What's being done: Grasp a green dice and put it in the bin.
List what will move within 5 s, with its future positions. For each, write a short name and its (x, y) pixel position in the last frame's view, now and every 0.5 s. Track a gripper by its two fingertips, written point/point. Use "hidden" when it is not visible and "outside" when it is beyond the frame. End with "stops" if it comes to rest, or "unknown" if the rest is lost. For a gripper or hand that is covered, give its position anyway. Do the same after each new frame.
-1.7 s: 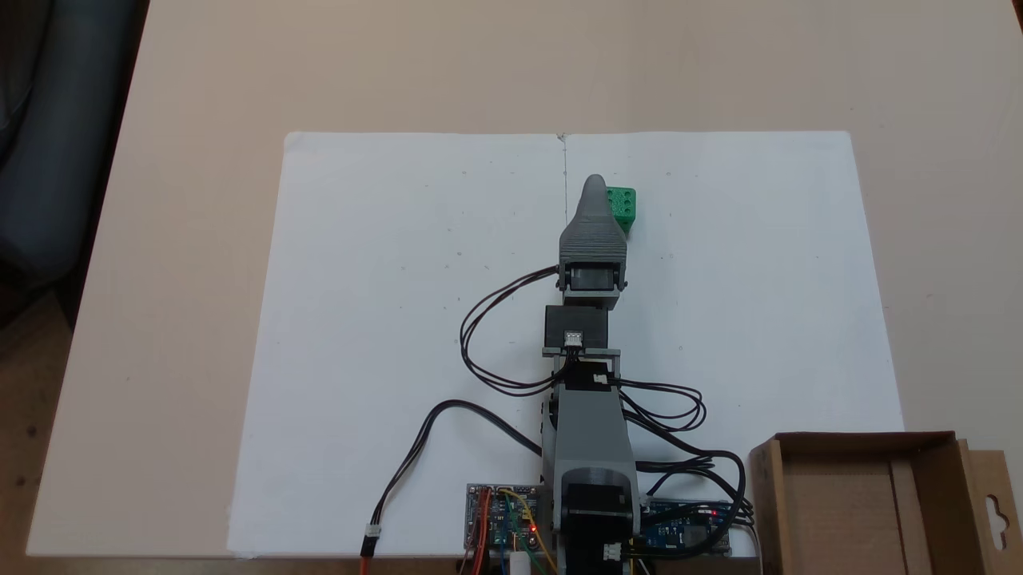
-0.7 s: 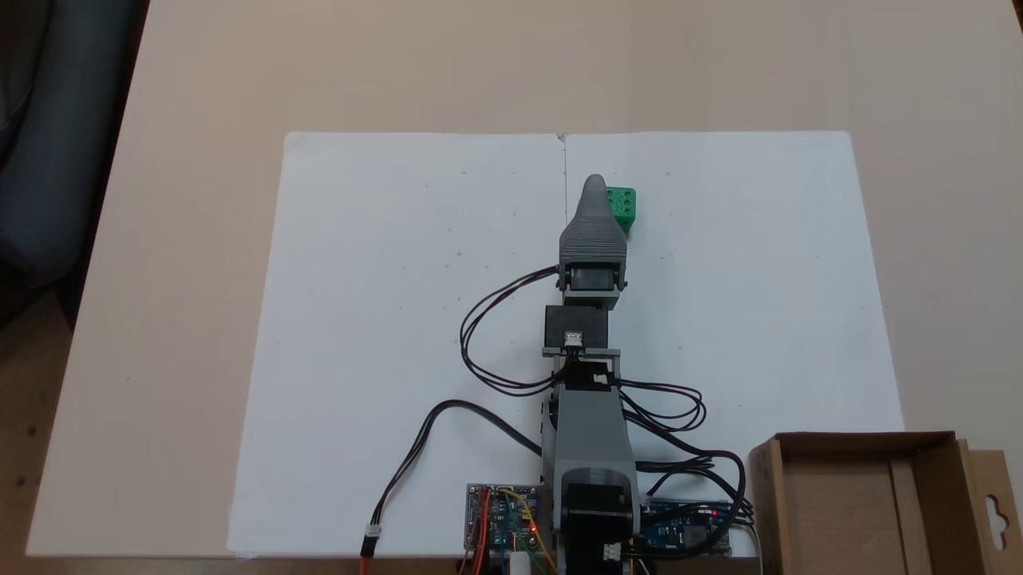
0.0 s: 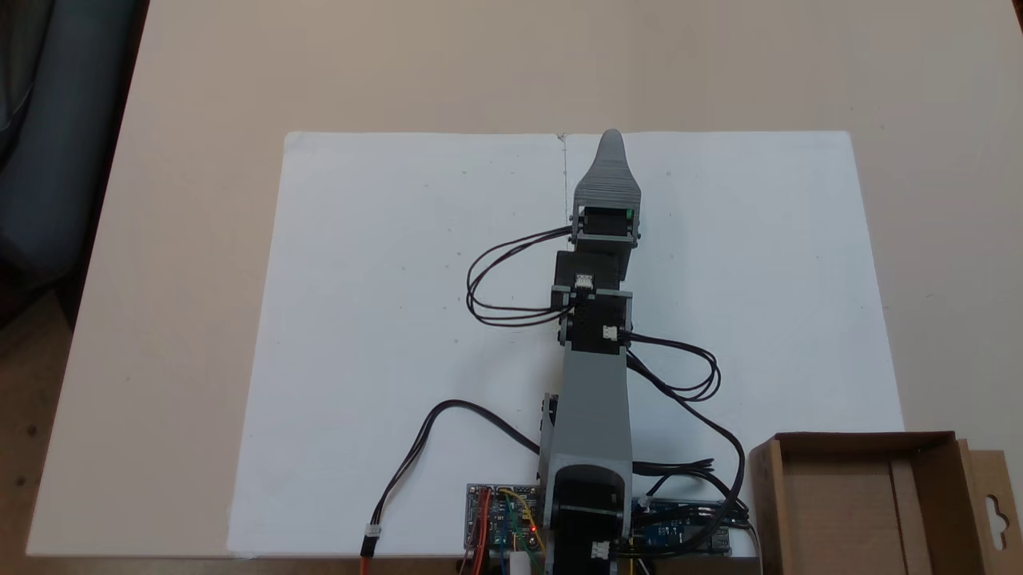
gripper: (615, 116)/(607, 151) (616, 122)/(607, 179) (613, 103)/(604, 168) (628, 89)/(618, 157) (621, 89)/(618, 158) (627, 96)/(623, 162) (632, 93)/(627, 158) (632, 98)/(628, 161) (630, 107)/(626, 167) (628, 116)/(625, 172) (635, 117)/(631, 174)

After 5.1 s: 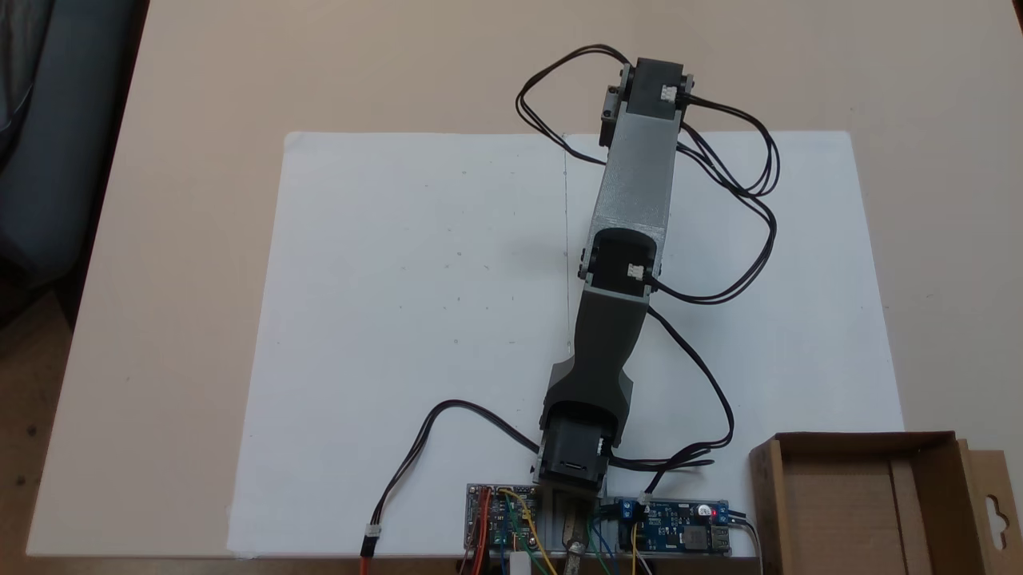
gripper: (633, 125)/(629, 180) (620, 128)/(618, 183) (617, 126)/(615, 181) (624, 129)/(621, 184) (622, 142)/(619, 195) (620, 149)/(618, 199) (633, 146)/(628, 195) (628, 150)/(624, 199) (620, 156)/(617, 199) (620, 161)/(618, 200) (620, 172)/(618, 198)

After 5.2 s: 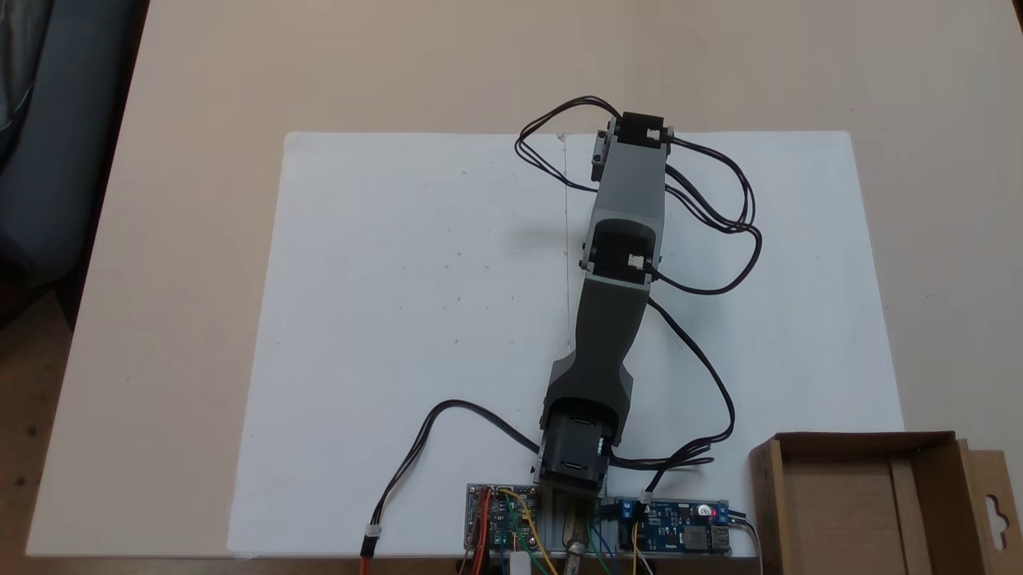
gripper: (624, 168)/(622, 194) (658, 108)/(654, 138) (813, 102)/(795, 133) (956, 272)/(921, 291) (1004, 439)/(960, 446) (987, 495)/(946, 498) (1008, 492)/(930, 497) outside/(965, 333) (833, 36)/(792, 104) (640, 23)/(630, 90) (612, 15)/(606, 76)

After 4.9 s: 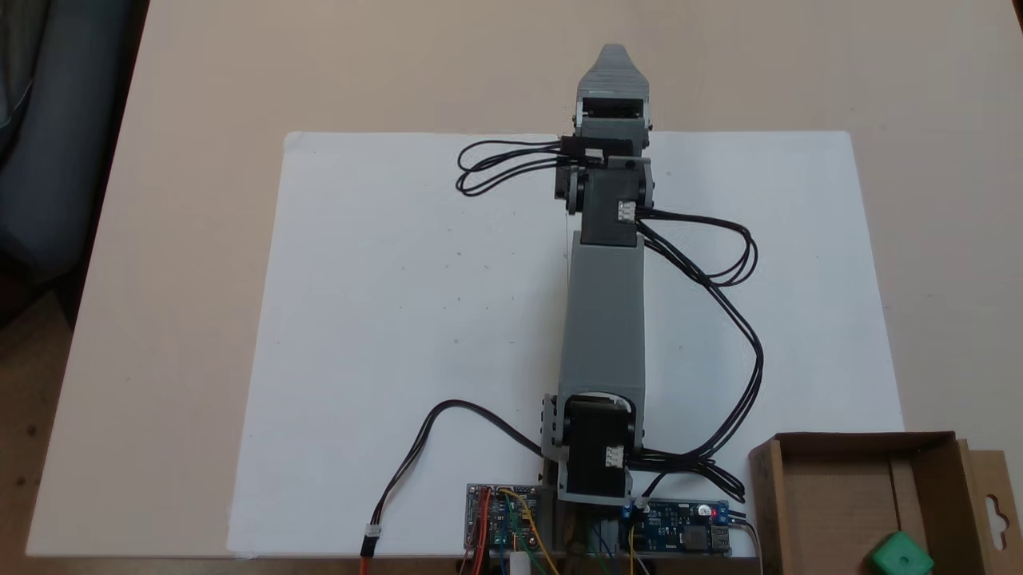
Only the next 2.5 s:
gripper: (613, 7)/(606, 71) (605, 72)/(600, 122) (602, 122)/(598, 158) (597, 177)/(593, 201) (600, 196)/(596, 194) (604, 213)/(602, 198)

